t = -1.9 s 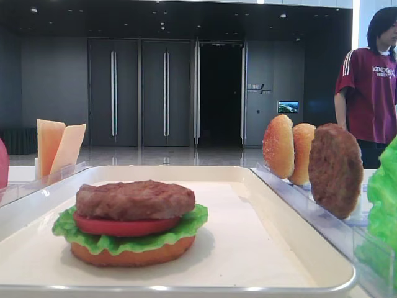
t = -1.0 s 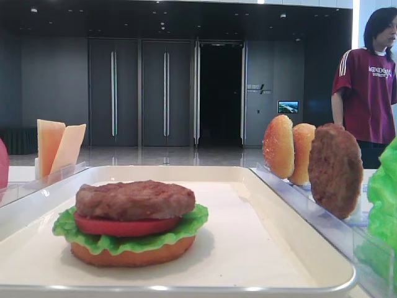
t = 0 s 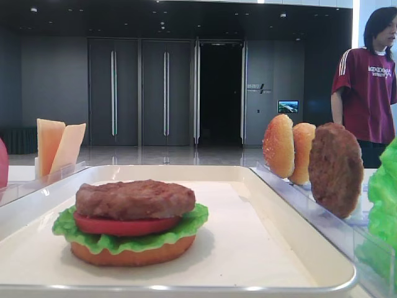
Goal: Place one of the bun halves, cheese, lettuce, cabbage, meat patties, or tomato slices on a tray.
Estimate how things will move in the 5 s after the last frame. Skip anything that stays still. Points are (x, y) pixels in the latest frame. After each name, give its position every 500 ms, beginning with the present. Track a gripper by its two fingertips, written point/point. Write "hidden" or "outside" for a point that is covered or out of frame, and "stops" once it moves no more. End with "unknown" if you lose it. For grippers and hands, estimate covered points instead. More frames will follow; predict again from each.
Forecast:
pale yellow cheese slice: (67, 151) (67, 151) (67, 151) (67, 151) (67, 151) (67, 151) (67, 151) (67, 151) (67, 151) (67, 151) (76, 142)
robot's left gripper: outside outside outside outside outside outside/(41, 109) (51, 99)/(99, 98) (53, 122)/(101, 122) (61, 137)/(107, 137) (64, 145)/(88, 147) (71, 146)/(73, 146)

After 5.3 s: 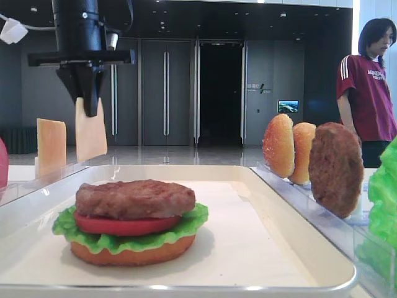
pale yellow cheese slice: (91, 129) (96, 84) (79, 49) (85, 39) (107, 56) (132, 96) (139, 125) (135, 142) (130, 156) (123, 167) (116, 178)
robot's left gripper: (88, 121)/(90, 121) (93, 72)/(95, 72) (65, 28)/(68, 27) (49, 28)/(51, 25) (100, 26)/(101, 23) (129, 70)/(131, 67) (130, 118)/(132, 115) (129, 125)/(130, 121) (118, 143)/(120, 140) (111, 153)/(114, 150) (81, 193)/(132, 125)

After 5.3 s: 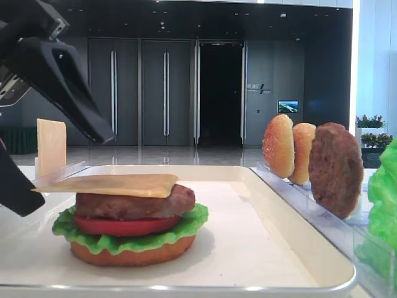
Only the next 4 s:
robot's left gripper: (47, 213)/(111, 147) (31, 150)/(92, 107) outside/(2, 80) outside outside stops

